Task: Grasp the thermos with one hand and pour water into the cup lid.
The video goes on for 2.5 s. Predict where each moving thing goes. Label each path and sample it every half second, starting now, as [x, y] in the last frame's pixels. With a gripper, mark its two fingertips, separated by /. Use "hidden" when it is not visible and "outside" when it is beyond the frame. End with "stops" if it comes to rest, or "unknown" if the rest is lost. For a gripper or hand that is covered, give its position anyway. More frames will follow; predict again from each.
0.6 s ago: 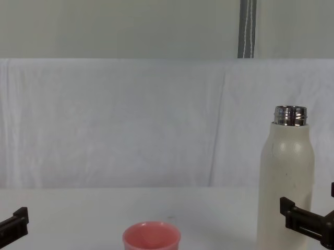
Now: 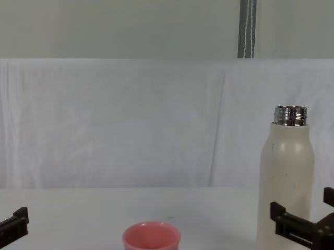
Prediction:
robot's right gripper: [272, 202]/[323, 191] [261, 214]/[311, 202] [259, 218]/[309, 206] stops

